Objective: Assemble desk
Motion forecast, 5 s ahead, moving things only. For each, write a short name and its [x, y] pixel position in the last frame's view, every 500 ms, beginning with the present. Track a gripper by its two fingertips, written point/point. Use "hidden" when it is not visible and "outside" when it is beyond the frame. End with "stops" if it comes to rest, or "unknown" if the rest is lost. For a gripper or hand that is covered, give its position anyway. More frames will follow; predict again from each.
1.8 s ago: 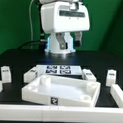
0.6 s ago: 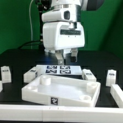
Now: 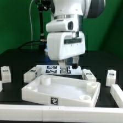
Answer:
white desk top: [63, 91] [63, 91] [63, 91] [63, 90] [63, 89] [62, 88] [64, 90] [66, 91] [68, 92] [73, 96] [75, 96]
gripper: [65, 73]/[74, 69] [65, 80]/[73, 75] [66, 85]/[74, 80] [67, 86]/[75, 81] [70, 84]/[71, 83] [70, 84]/[71, 83] [69, 84]/[70, 84] [71, 85]/[71, 84] [71, 86]/[71, 85] [74, 88]/[74, 88] [76, 90]/[76, 89]

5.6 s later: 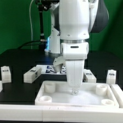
gripper: [75, 93]/[75, 86] [78, 83]/[81, 76] [90, 70]/[98, 66] [88, 71]/[99, 67] [92, 71]/[111, 69] [94, 70]/[114, 70] [97, 71]/[117, 71] [98, 71]/[118, 71] [100, 72]/[120, 72] [99, 74]/[118, 75] [102, 76]/[121, 78]

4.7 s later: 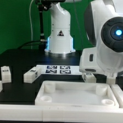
white desk leg: [111, 78] [111, 78] [111, 78] [111, 78] [109, 70] [108, 62] [108, 59] [107, 57] [107, 58] [109, 63] [110, 68]
gripper: [100, 74]/[119, 76] [103, 79]/[122, 80] [105, 80]/[120, 81] [108, 80]/[117, 81] [105, 69]/[113, 68] [104, 61]/[114, 60] [103, 56]/[112, 54] [102, 52]/[112, 50] [101, 48]/[112, 46] [101, 47]/[113, 46] [104, 51]/[115, 50]

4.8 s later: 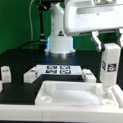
white desk leg: [110, 67] [109, 68] [110, 75] [110, 76] [110, 78] [110, 79] [111, 81] [112, 83] stops
gripper: [104, 50]/[116, 49] [103, 52]/[115, 51] [105, 56]/[116, 56] [104, 57]/[115, 56] [105, 59]/[116, 59] [107, 62]/[118, 61] [107, 66]/[118, 66] [104, 67]/[122, 66] [100, 66]/outside [99, 57]/outside [102, 62]/outside

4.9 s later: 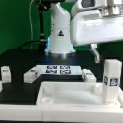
white desk top: [76, 97] [76, 97] [76, 97] [76, 97] [77, 97] [77, 97] [79, 97] [81, 97] stops
white desk leg: [112, 83] [112, 83] [112, 83] [112, 83] [112, 83] [112, 83] [113, 83] [114, 84] [115, 84] stops
gripper: [102, 62]/outside [103, 63]/outside [103, 66]/outside [103, 66]/outside [100, 67]/outside [107, 67]/[118, 65] [107, 67]/[119, 65] [109, 67]/[121, 67] [111, 66]/[121, 67] [113, 66]/[122, 67] [105, 66]/outside

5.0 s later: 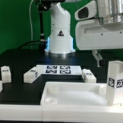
gripper: [105, 66]/outside [104, 67]/outside [106, 70]/outside [112, 69]/outside [112, 70]/[122, 68] [110, 70]/[122, 69] [110, 69]/[122, 70] [107, 69]/outside [104, 70]/outside [107, 71]/outside [110, 71]/outside

